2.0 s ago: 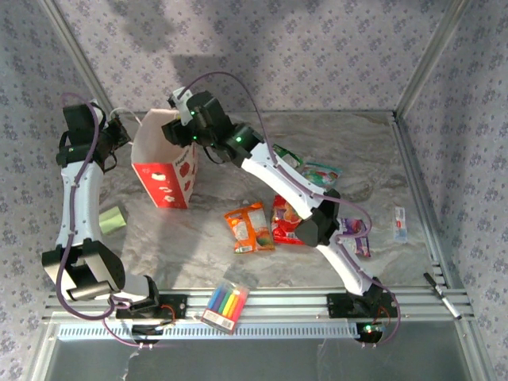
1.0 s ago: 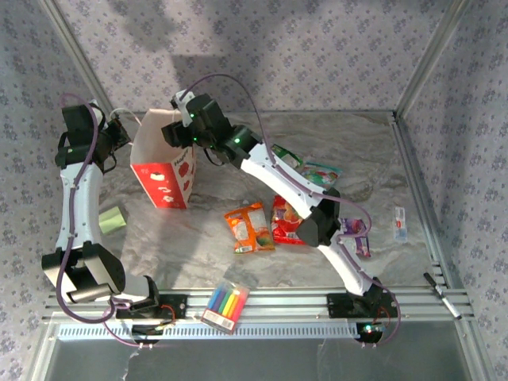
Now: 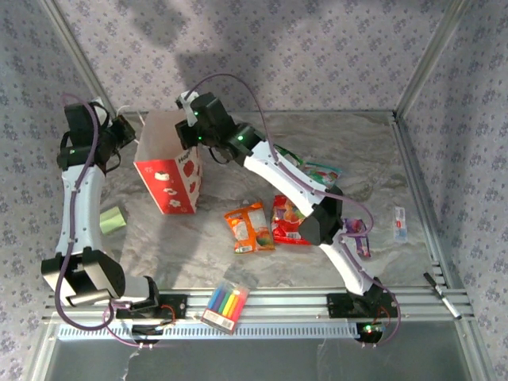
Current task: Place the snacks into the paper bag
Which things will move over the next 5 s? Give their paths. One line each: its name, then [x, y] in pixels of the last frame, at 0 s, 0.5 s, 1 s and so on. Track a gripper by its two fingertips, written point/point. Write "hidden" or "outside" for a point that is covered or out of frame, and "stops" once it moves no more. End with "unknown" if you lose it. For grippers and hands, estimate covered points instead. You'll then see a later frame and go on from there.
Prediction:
red and white paper bag: [169, 161] [184, 162] [201, 165] [207, 167] stops
robot's left gripper: [129, 129]/[129, 129] [152, 124]/[152, 124] [162, 141]/[162, 141] [165, 142]/[166, 141] [165, 142]/[166, 142] [163, 142]/[165, 141] [161, 142]/[167, 139] [167, 143]/[182, 138] [163, 153]/[179, 149] [174, 156]/[187, 153] [176, 152]/[182, 150]
robot's right gripper: [179, 127]/[180, 126] [205, 132]/[205, 132] [220, 132]/[221, 132] [225, 138]/[226, 138] [226, 139]/[233, 137] [236, 144]/[257, 136] [258, 192]/[279, 180] [258, 207]/[278, 195] [255, 209]/[273, 196] stops

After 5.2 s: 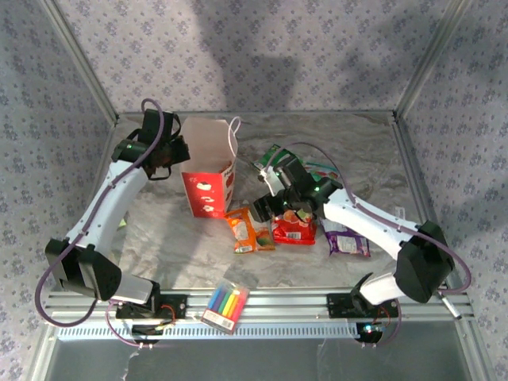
orange snack packet: [249, 229] [249, 229] [249, 229] [249, 229] [249, 229] [250, 229] [251, 228] [254, 227] [253, 225] [252, 222] [251, 217]
robot's right gripper: [253, 211]/[272, 199] [251, 218]/[271, 206] [245, 230]/[267, 218] [235, 231]/[259, 217] [229, 239]/[253, 222] [232, 240]/[255, 222] [236, 241]/[258, 223] [243, 239]/[255, 227] [248, 233]/[253, 228] [250, 230]/[255, 227] [254, 220]/[258, 218]

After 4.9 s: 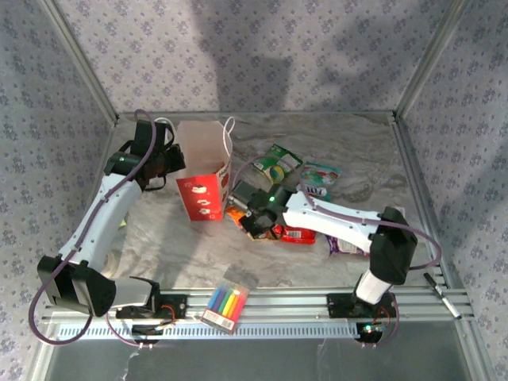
orange snack packet: [251, 219] [254, 210] [259, 199] [251, 185] [231, 166] [202, 155] [195, 142] [194, 136] [198, 137] [204, 161] [207, 171]
robot's left gripper: [176, 159]/[178, 158] [173, 155]/[182, 153] [164, 151]/[171, 148] [162, 147]/[165, 146] [160, 150]/[162, 149] stops
robot's right gripper: [253, 226]/[257, 223] [257, 214]/[261, 212] [263, 205]/[267, 202] [256, 189]/[260, 187] [235, 171]/[238, 169] [203, 160]/[207, 158] [199, 143]/[202, 142] [194, 136]/[198, 135] [198, 140]/[205, 137] [194, 134]/[210, 129] [216, 149]/[235, 139]

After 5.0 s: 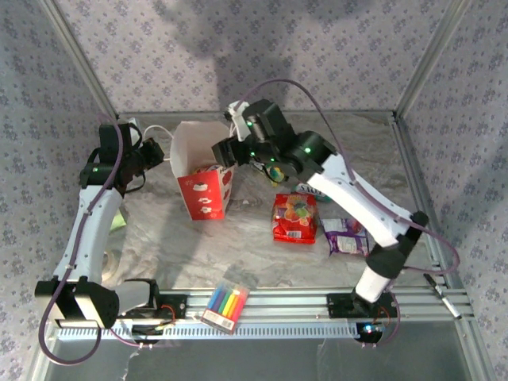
robot's right gripper: [216, 149]/[236, 139] [247, 161]/[270, 151] [266, 172]/[290, 163] [278, 180]/[304, 173] [283, 192]/[309, 188] [289, 204]/[315, 204] [292, 217]/[318, 217] [290, 225]/[316, 226] [287, 228]/[315, 230] [287, 232]/[314, 235] [286, 233]/[312, 237]

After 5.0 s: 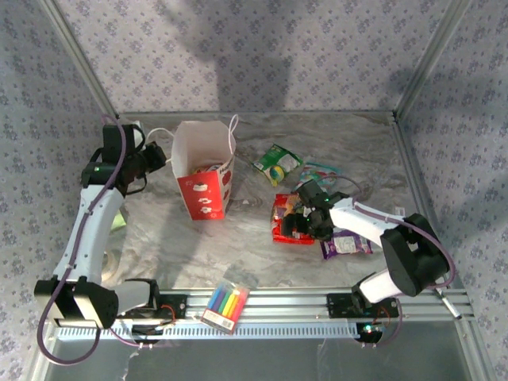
red snack packet: [294, 219] [292, 216] [293, 214] [293, 196] [292, 172] [284, 152] [264, 134] [240, 125] [222, 126] [204, 127] [199, 135]
robot's right gripper: [286, 233]/[312, 237] [291, 231]/[302, 233] [293, 228]/[299, 228] [295, 210]/[300, 210] [296, 189]/[301, 188] [287, 169]/[292, 168] [271, 155]/[276, 153] [249, 148]/[254, 145] [220, 142]/[225, 139] [201, 140]/[206, 138] [204, 150]/[209, 148]

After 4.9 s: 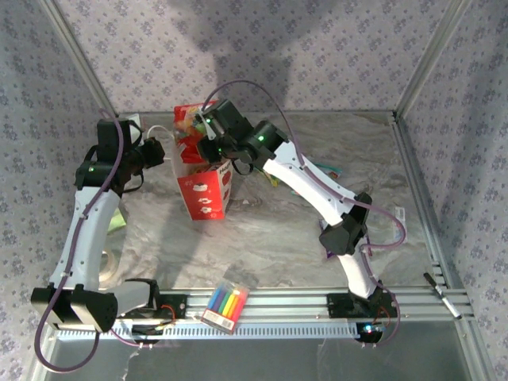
red snack packet: [198, 133] [202, 140] [205, 146] [206, 146] [206, 147] [211, 156] [214, 160] stops
robot's left gripper: [157, 149]/[159, 149] [158, 149]/[160, 149] [158, 149]/[160, 148] [158, 149]/[160, 148] [158, 149]/[160, 148] [158, 149]/[160, 148] [158, 149]/[160, 148] [158, 148]/[160, 148] [158, 149]/[160, 148] [158, 148]/[160, 147] [170, 132]/[172, 132]
robot's right gripper: [203, 149]/[208, 147] [208, 155]/[213, 153] [212, 157]/[216, 156] [212, 157]/[217, 156] [211, 159]/[216, 157] [205, 156]/[216, 153] [202, 156]/[215, 151] [212, 147]/[227, 141] [227, 142]/[244, 136] [231, 142]/[232, 142] [228, 134]/[229, 134]

